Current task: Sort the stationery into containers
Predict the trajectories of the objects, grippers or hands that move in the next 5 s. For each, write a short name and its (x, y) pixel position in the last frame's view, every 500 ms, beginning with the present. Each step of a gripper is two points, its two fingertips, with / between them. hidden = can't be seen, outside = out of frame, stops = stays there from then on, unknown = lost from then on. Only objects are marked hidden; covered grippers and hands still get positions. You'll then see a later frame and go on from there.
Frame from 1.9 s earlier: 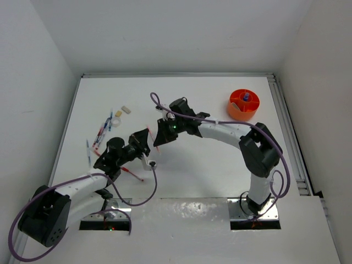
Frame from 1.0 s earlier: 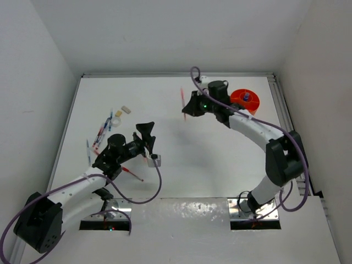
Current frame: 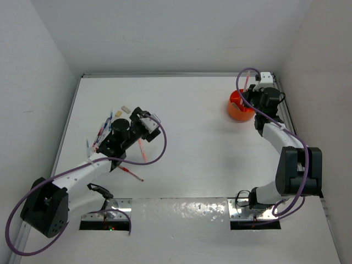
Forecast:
pink pen: (245, 88) (249, 90) (245, 92) (243, 95) (248, 101) (250, 103) (253, 103) (255, 101) (257, 98) (256, 96) (256, 94)
robot's left gripper: (148, 112)/(159, 125) (146, 105)/(158, 117) (145, 103)/(158, 114) (146, 103)/(159, 113) (146, 103)/(159, 114) (147, 104)/(159, 115) (147, 104)/(160, 115) (147, 104)/(160, 115) (146, 103)/(159, 114) (141, 102)/(155, 112) (136, 98)/(150, 108)
robot's right gripper: (243, 93)/(243, 93) (247, 95)/(248, 95) (244, 94)/(245, 94) (241, 100)/(242, 100) (246, 105)/(247, 105) (249, 110)/(250, 110) (249, 110)/(250, 110) (256, 112)/(257, 112) (250, 101)/(251, 101) (253, 94)/(254, 94) (255, 96)/(255, 96)

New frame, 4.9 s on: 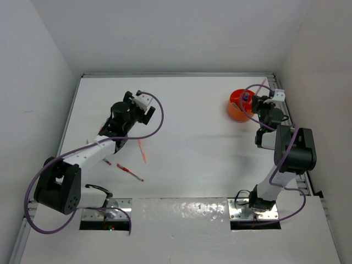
pink pen: (256, 94) (257, 96) (256, 101) (256, 105) stops
robot's left gripper: (136, 99)/(151, 108) (133, 97)/(148, 106) (132, 96)/(147, 105) (131, 98)/(146, 106) (116, 101)/(134, 105) (98, 122)/(113, 124) (87, 145)/(105, 148) (84, 144)/(100, 145) (86, 154)/(94, 163) (81, 158)/(91, 168) (83, 135)/(95, 142)
robot's right gripper: (254, 96)/(255, 96) (254, 100)/(255, 100) (252, 103)/(255, 104) (252, 97)/(262, 98) (243, 93)/(258, 94) (200, 116)/(212, 112) (169, 147)/(178, 138) (173, 153)/(182, 143) (183, 150)/(193, 142) (186, 134)/(197, 129) (184, 136)/(195, 131)

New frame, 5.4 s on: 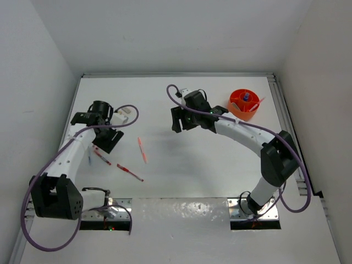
robot's left gripper: (99, 145)/(109, 152) (111, 149)/(120, 157) (99, 146)/(110, 151) (115, 133)/(126, 141) (121, 124)/(132, 133) (85, 88)/(103, 93) (90, 136)/(101, 139) (88, 170)/(98, 171) (85, 179)/(93, 183) (86, 181)/(90, 189) (92, 193)/(91, 201)
robot's right gripper: (174, 128)/(185, 124) (172, 129)/(185, 123) (180, 120)/(192, 114) (171, 124)/(183, 121) (162, 134)/(174, 129) (144, 151)/(154, 143) (140, 160)/(150, 151) (142, 171)/(153, 161) (143, 173)/(154, 162) (145, 173)/(156, 162) (147, 171)/(158, 160)

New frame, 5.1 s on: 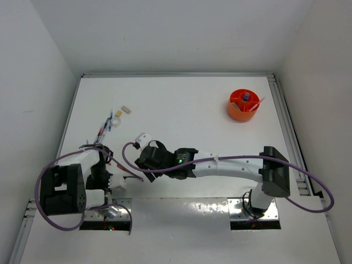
robot's left gripper: (91, 193)/(89, 201) (97, 187)/(95, 192) (99, 183)/(95, 192) (102, 181)/(97, 191) (99, 180)/(96, 196) (98, 181)/(94, 197) (91, 180)/(91, 199) (98, 174)/(99, 191) (111, 166)/(115, 182) (118, 162)/(123, 176) (121, 118)/(131, 131)
robot's right gripper: (148, 171)/(159, 160) (149, 167)/(161, 155) (151, 165)/(163, 153) (157, 159)/(169, 147) (163, 155)/(175, 144) (167, 150)/(180, 140) (169, 144)/(183, 134) (170, 143)/(183, 134) (171, 142)/(185, 132) (171, 142)/(186, 132) (176, 155)/(186, 147)

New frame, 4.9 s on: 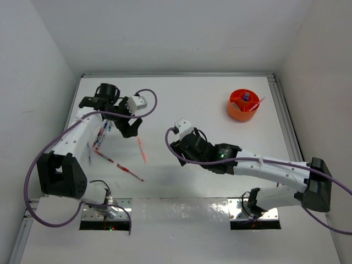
robot's left gripper: (130, 120)/(137, 135) (69, 116)/(92, 119) (59, 119)/(84, 119) (53, 114)/(79, 114) (51, 115)/(77, 114) (50, 118)/(76, 117) (90, 129)/(100, 145) (123, 159)/(114, 177) (124, 175)/(117, 182) (122, 180)/(117, 185) (119, 179)/(116, 183)
robot's right gripper: (178, 153)/(190, 144) (126, 166)/(133, 158) (112, 182)/(118, 174) (109, 179)/(116, 171) (119, 187)/(126, 177) (118, 187)/(122, 176) (143, 183)/(148, 171) (183, 170)/(192, 162) (199, 162)/(210, 158) (201, 161)/(212, 157) (205, 160)/(216, 157)

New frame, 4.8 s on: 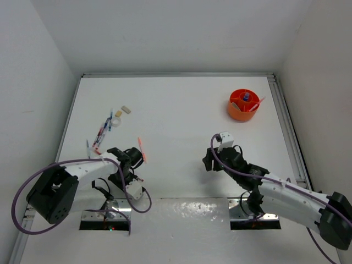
orange pen: (142, 150) (142, 150) (142, 150) (142, 150) (142, 150) (142, 150) (142, 150) (144, 149) (163, 131) (177, 117) (178, 128)
small clear pen cap: hidden hidden hidden hidden hidden hidden hidden hidden hidden (144, 86) (160, 89)
robot's left gripper: (119, 179)/(116, 183) (120, 178)/(115, 184) (124, 178)/(121, 182) (125, 179)/(124, 181) (143, 144)/(144, 145) (104, 121)/(106, 121) (92, 118)/(94, 117) (95, 114)/(96, 114) (122, 97)/(123, 97) (153, 92)/(154, 93) (164, 92)/(164, 93)
robot's right gripper: (203, 159)/(215, 156) (206, 161)/(217, 157) (208, 160)/(220, 157) (210, 160)/(221, 157) (193, 138)/(204, 136) (143, 133)/(153, 129) (134, 149)/(143, 143) (142, 147)/(143, 147) (167, 126)/(167, 125) (180, 116)/(181, 116) (177, 126)/(177, 125)

